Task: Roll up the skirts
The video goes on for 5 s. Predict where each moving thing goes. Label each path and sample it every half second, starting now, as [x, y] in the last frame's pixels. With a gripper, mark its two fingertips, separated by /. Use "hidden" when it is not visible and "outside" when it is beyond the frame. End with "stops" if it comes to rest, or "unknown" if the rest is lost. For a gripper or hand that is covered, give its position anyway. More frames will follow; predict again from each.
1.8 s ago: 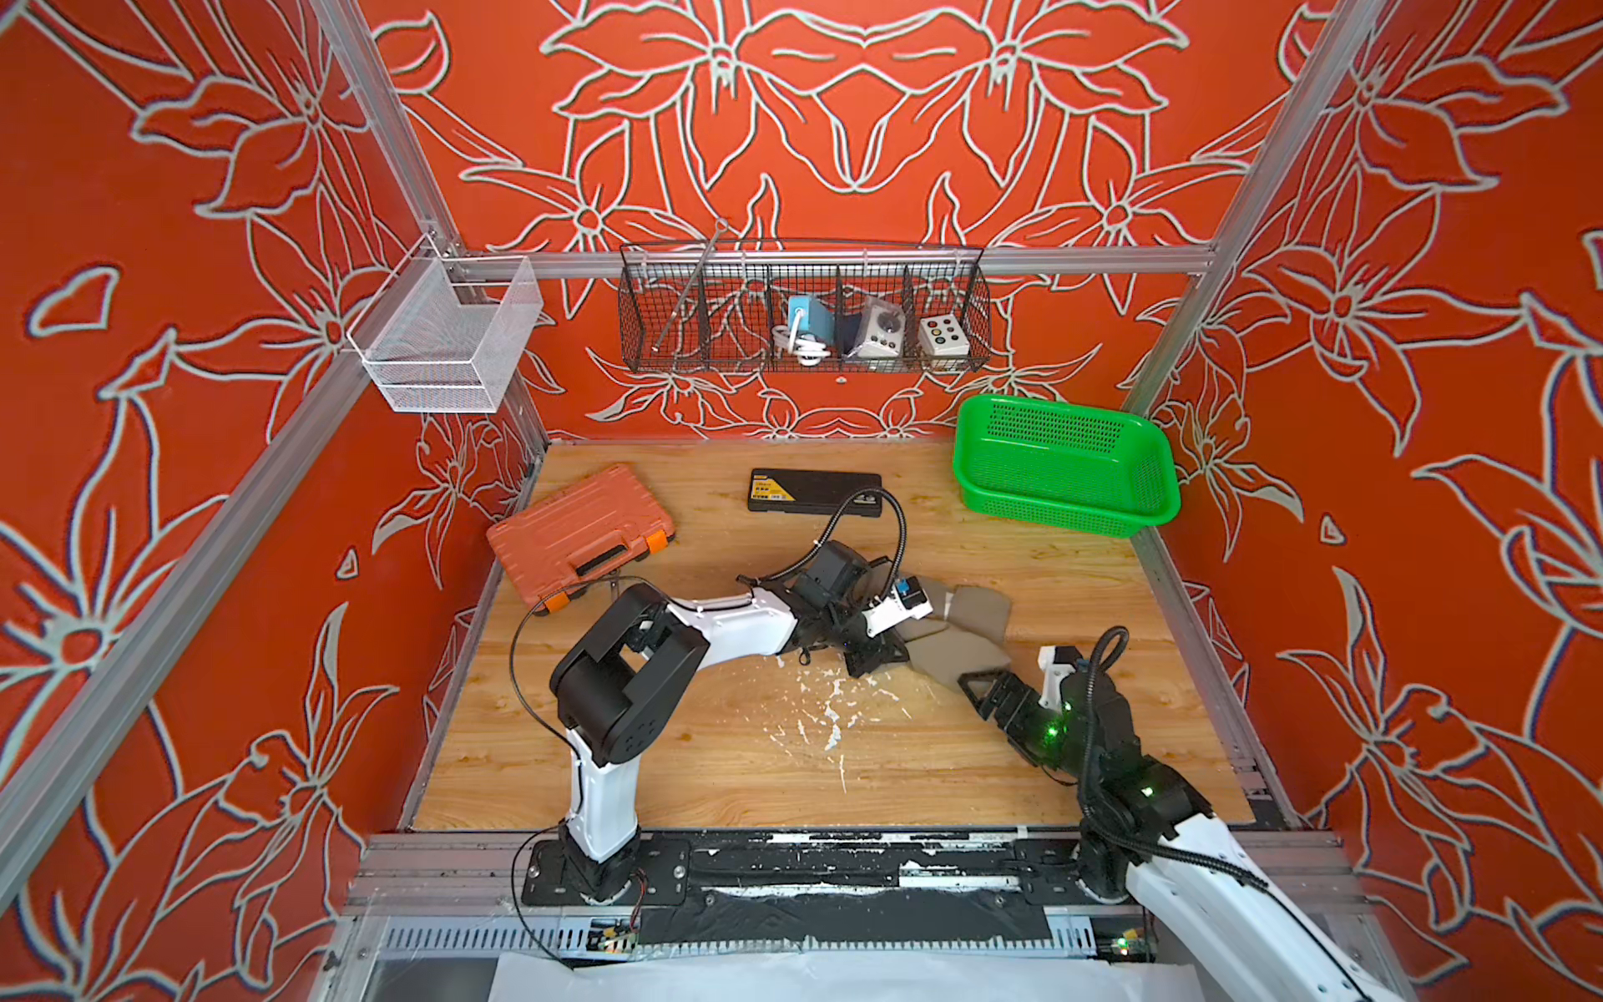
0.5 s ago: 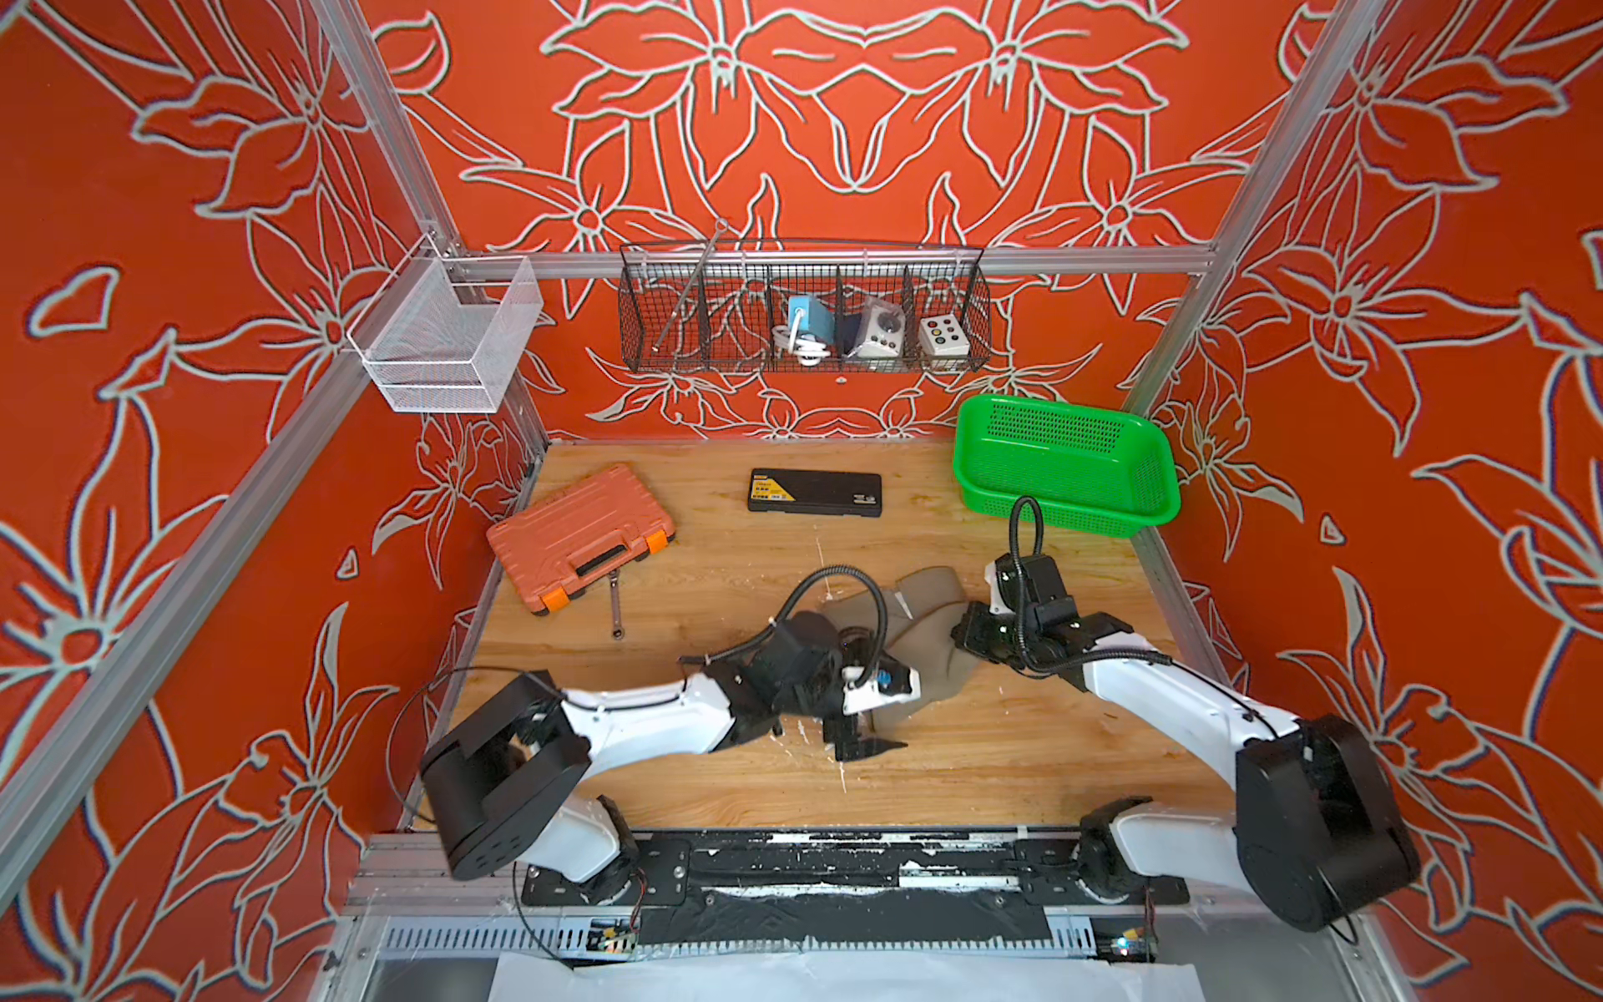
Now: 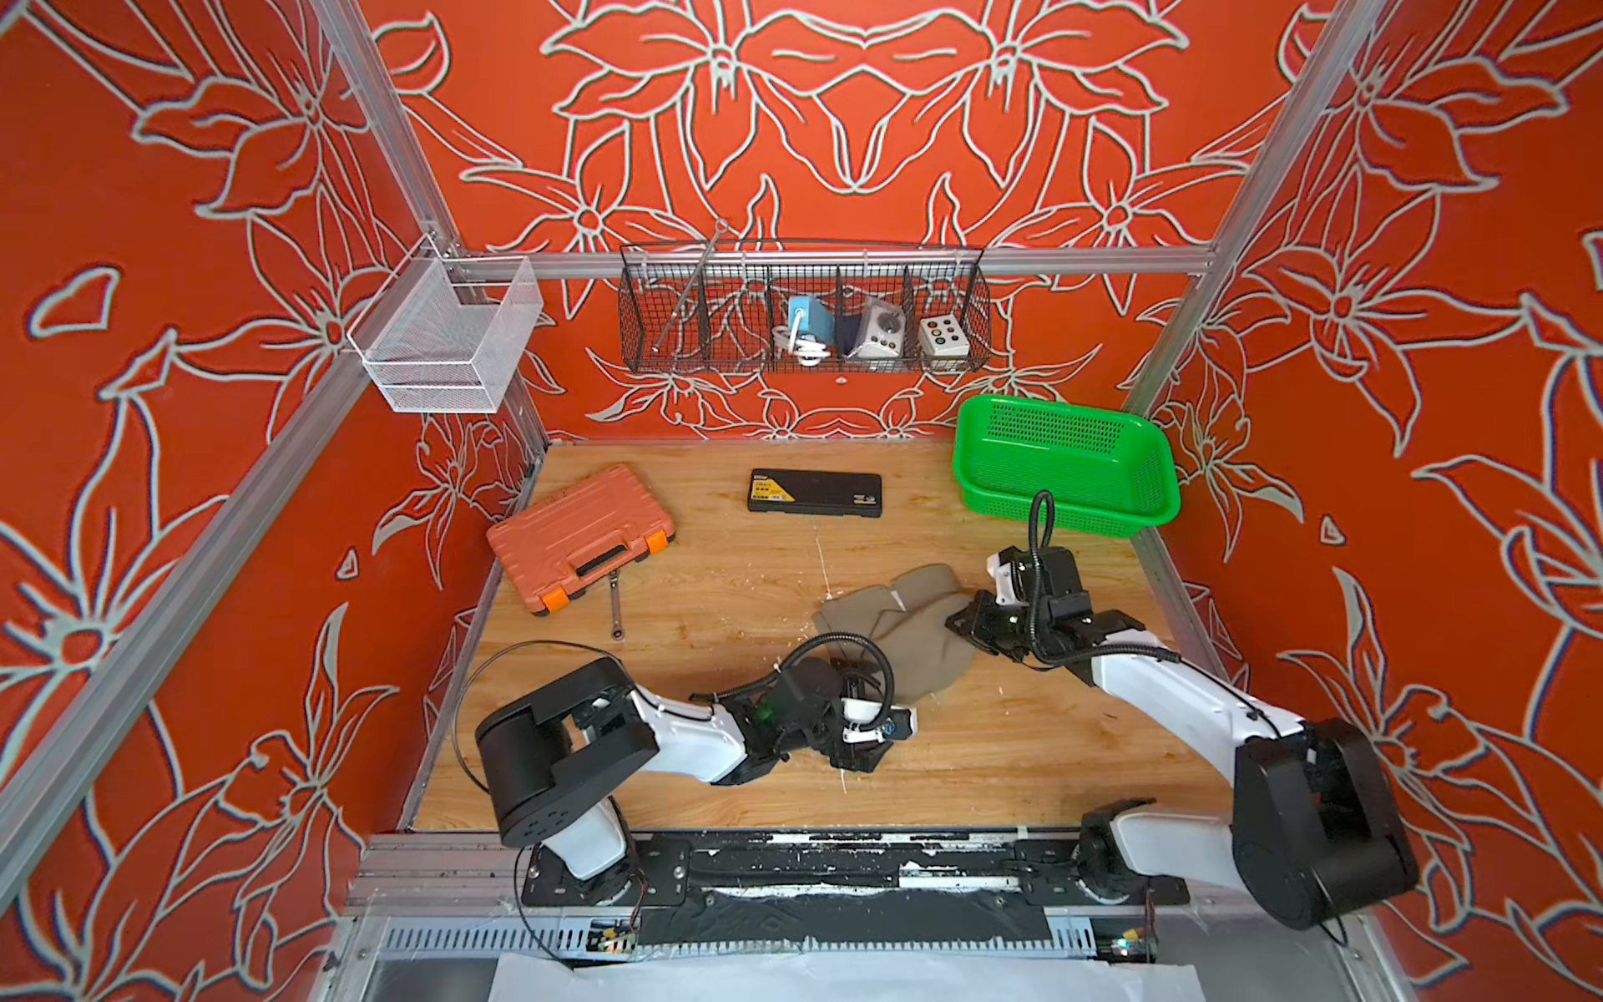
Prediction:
brown skirt: [902, 631] [907, 629] [929, 632] [949, 632] [961, 622] [971, 621] [974, 635] [963, 620] [953, 617] [939, 622] [939, 624]
robot's left gripper: [886, 672]/[890, 741] [907, 666]/[909, 711] [915, 687]/[915, 690] [930, 669]/[931, 670] [917, 643]/[918, 644] [958, 641]/[958, 642] [953, 675]/[953, 676] [954, 651]/[954, 652] [899, 630]/[918, 688] [915, 643]/[923, 709] [941, 661]/[942, 717]
robot's right gripper: [948, 622]/[951, 623] [953, 625]/[955, 627] [963, 628]/[971, 636] [973, 614]/[1000, 638] [987, 656]/[1019, 680] [981, 684]/[1008, 720] [989, 652]/[1012, 690] [985, 628]/[1001, 646] [990, 616]/[993, 619] [979, 629]/[982, 632] [977, 630]/[980, 633]

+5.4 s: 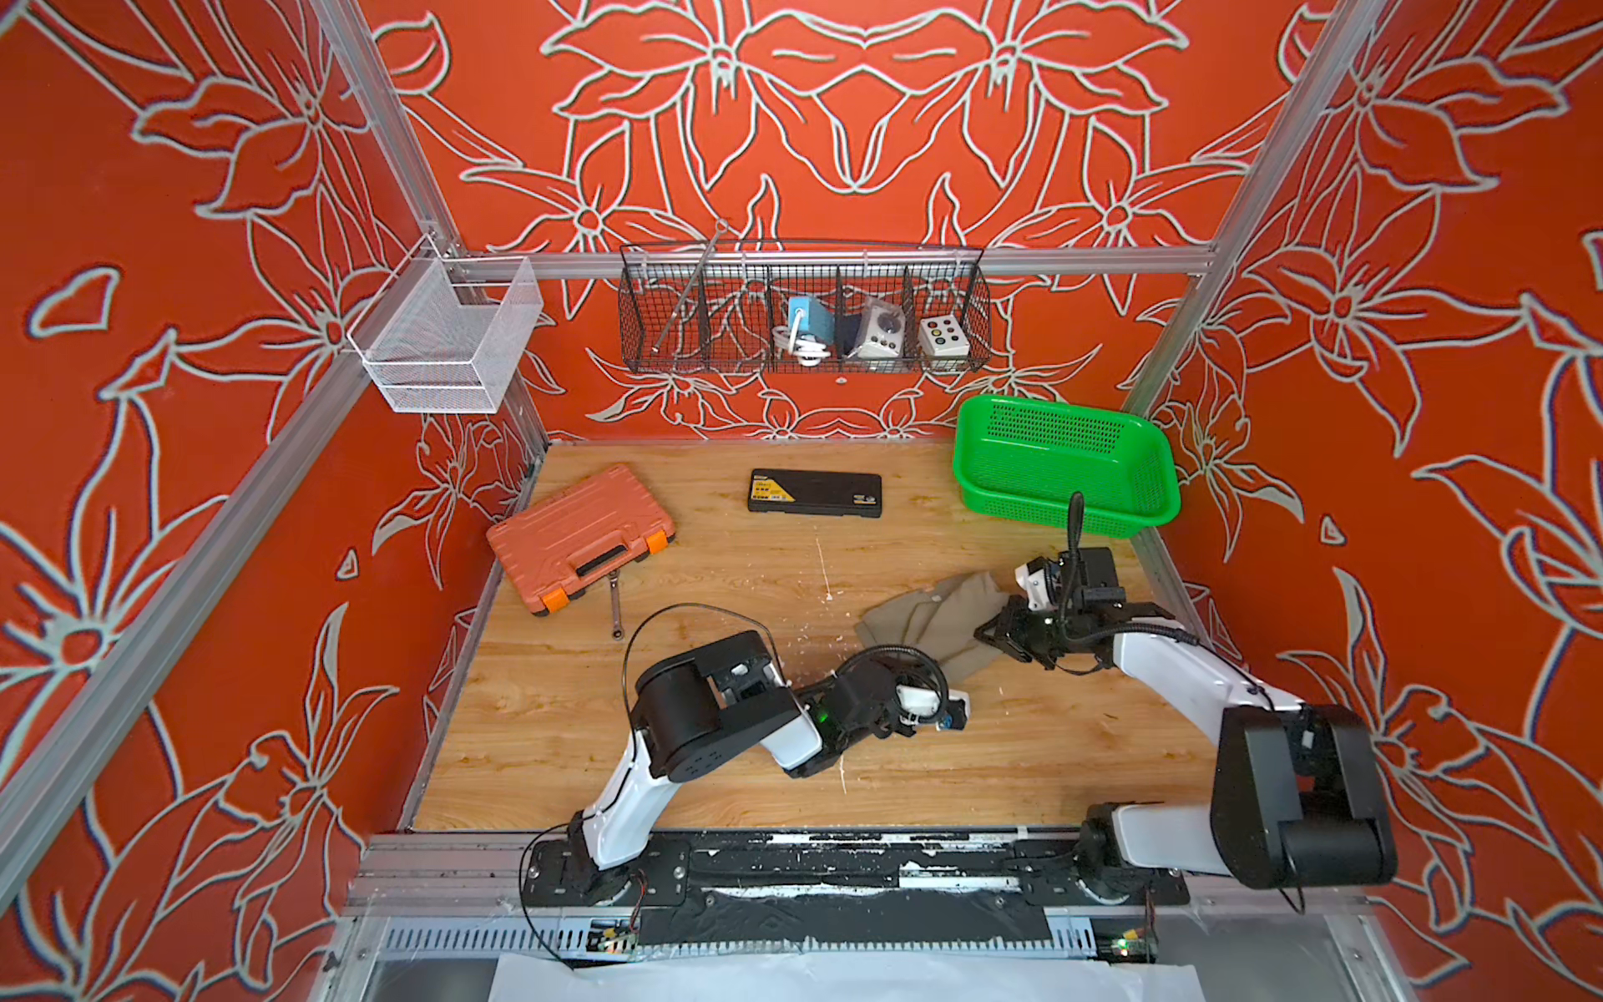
robot's left gripper: [935, 665]/[937, 679] [963, 674]/[964, 677] [933, 689]/[934, 691] [923, 688]/[924, 688] [921, 682]/[921, 682] [917, 673]/[917, 673] [894, 669]/[905, 677] [916, 685]/[949, 759] [928, 687]/[941, 749] [935, 692]/[935, 694] [949, 683]/[950, 686]
robot's right gripper: [976, 634]/[979, 636] [977, 623]/[990, 634] [970, 617]/[995, 637] [973, 645]/[1004, 672] [959, 635]/[981, 665] [921, 625]/[945, 651] [933, 638]/[937, 641] [930, 639]/[934, 642] [933, 643]/[936, 646] [948, 649]/[951, 652] [949, 635]/[980, 658]

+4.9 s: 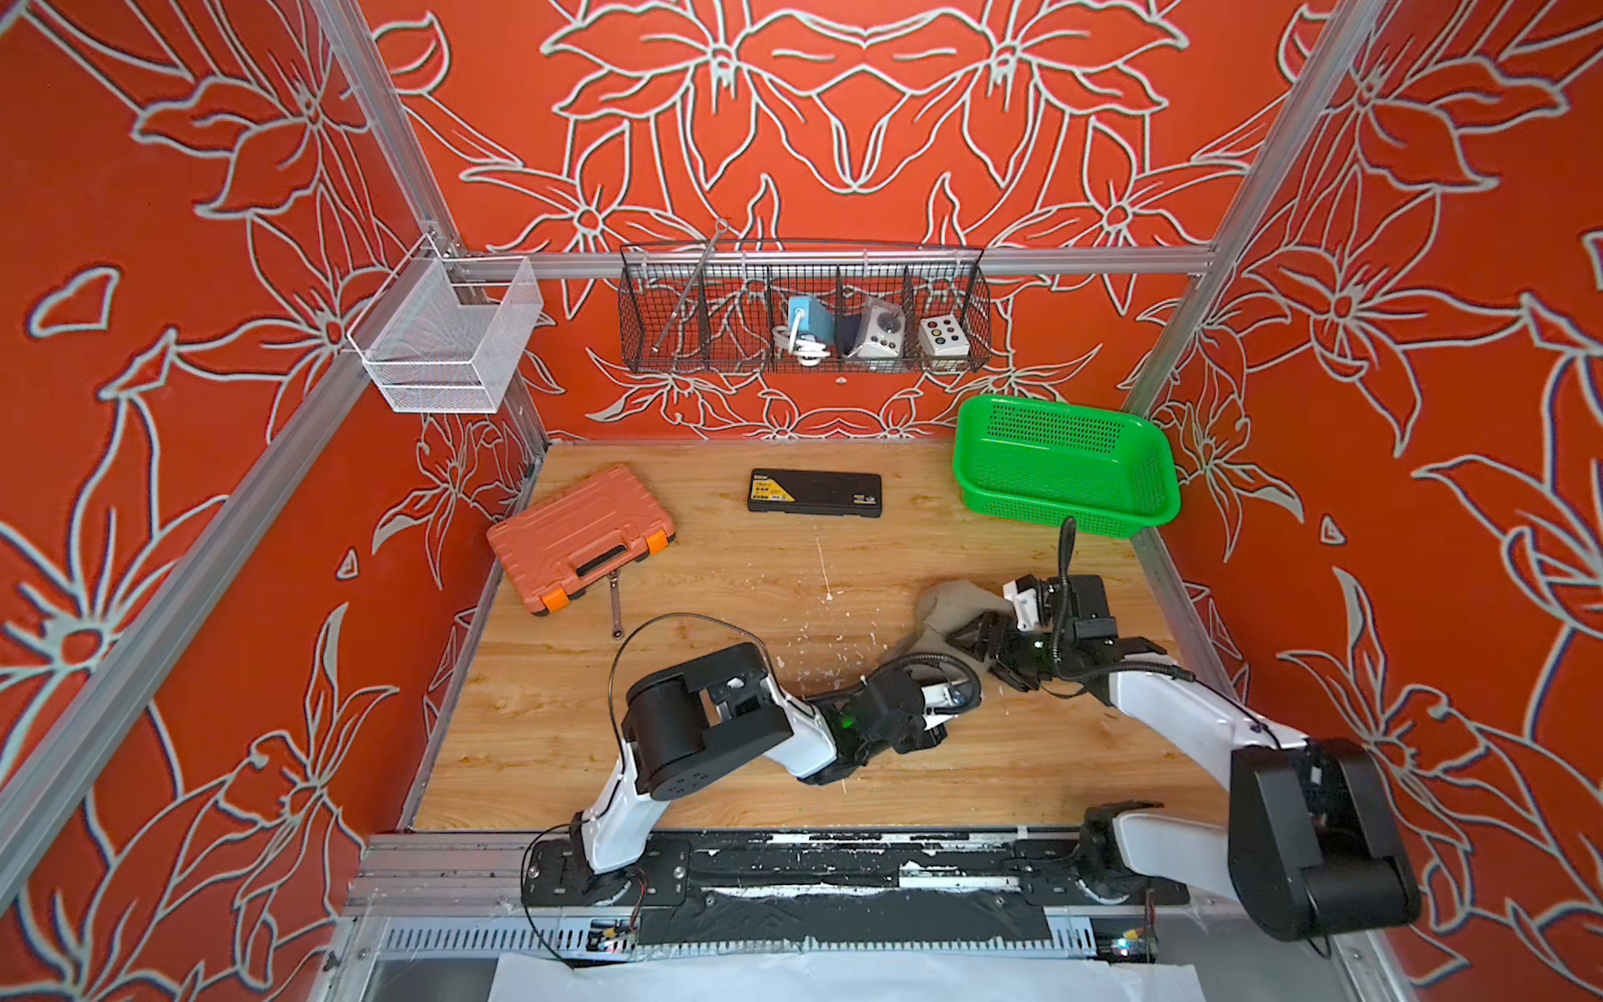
brown skirt: [952, 631] [948, 621] [928, 617] [919, 622] [910, 631] [914, 621] [968, 531] [990, 474] [1005, 438] [1013, 467] [1015, 491]
robot's left gripper: [946, 688]/[947, 691] [927, 673]/[929, 675] [924, 670]/[925, 671] [929, 660]/[930, 661] [923, 653]/[924, 654] [855, 630]/[892, 661] [843, 648]/[883, 710] [808, 676]/[851, 737] [822, 688]/[866, 747] [820, 677]/[867, 735] [805, 670]/[858, 720]
robot's right gripper: [949, 640]/[975, 661] [950, 637]/[990, 665] [933, 615]/[972, 645] [896, 607]/[939, 629] [888, 618]/[928, 620] [911, 615]/[920, 616] [982, 504]/[990, 508] [998, 425]/[1005, 428] [1016, 392]/[1024, 393] [1015, 475]/[1024, 476] [999, 484]/[1039, 490]

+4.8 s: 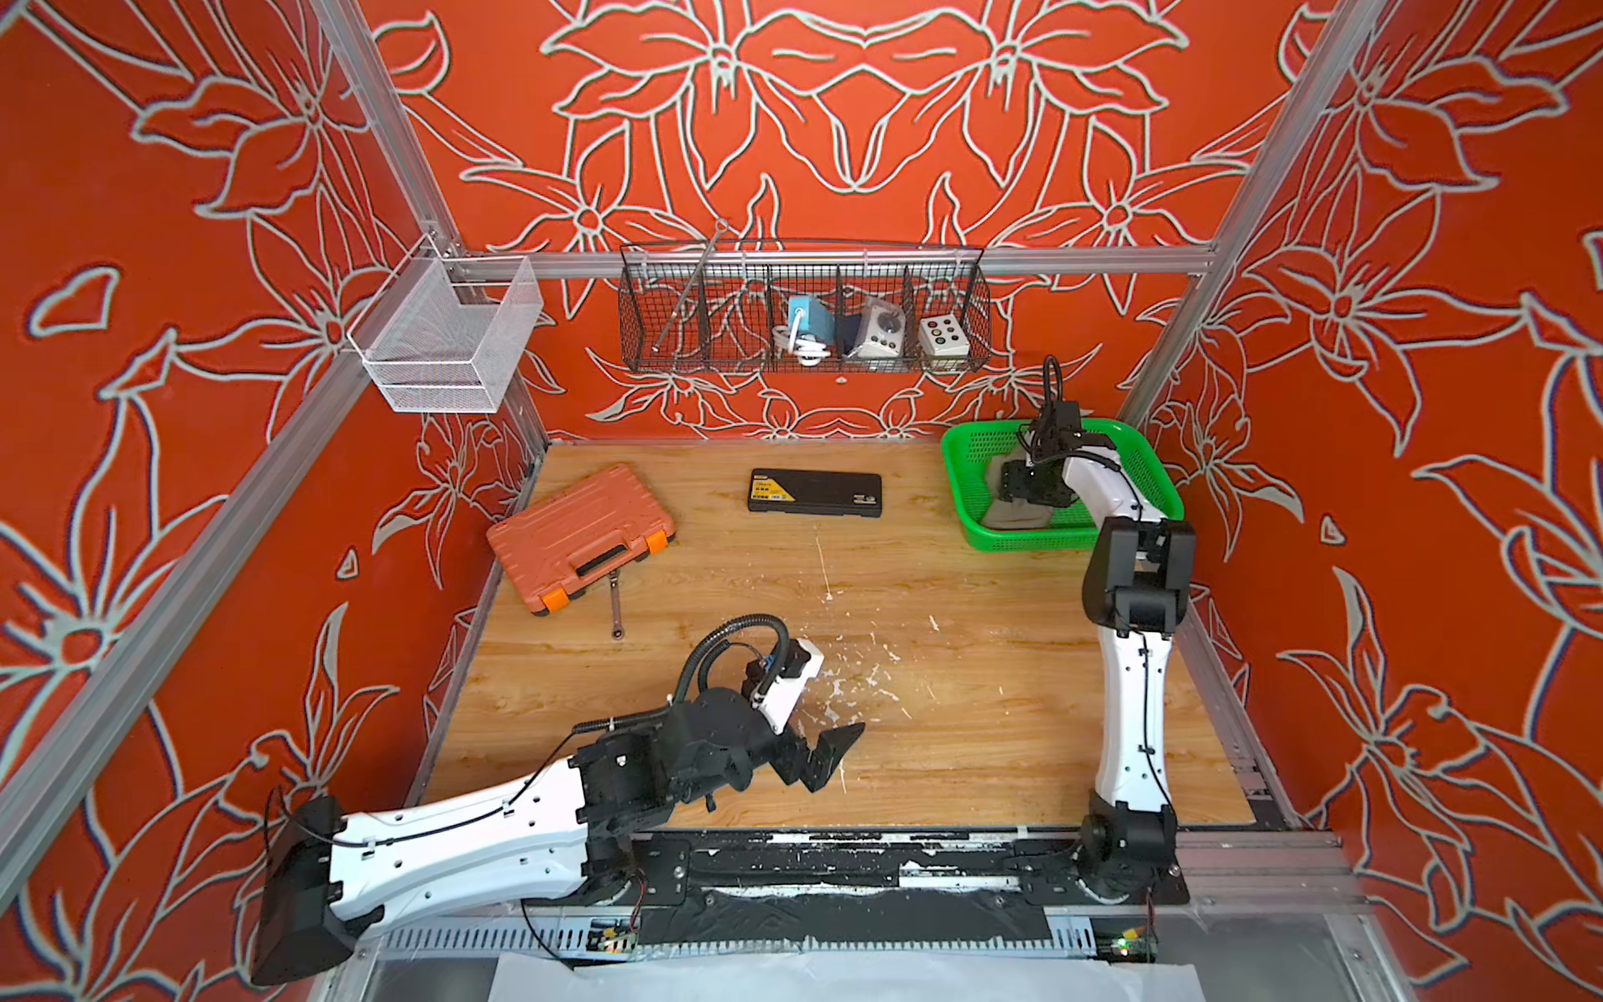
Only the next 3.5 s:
robot's left gripper: [810, 671]/[861, 724] [802, 669]/[855, 717] [749, 599]/[809, 623] [647, 572]/[708, 572] [632, 592]/[691, 593] stops
robot's right gripper: [1001, 492]/[1039, 497] [1001, 442]/[1046, 445] [1019, 458]/[1078, 459] [1024, 584]/[1087, 585] stops

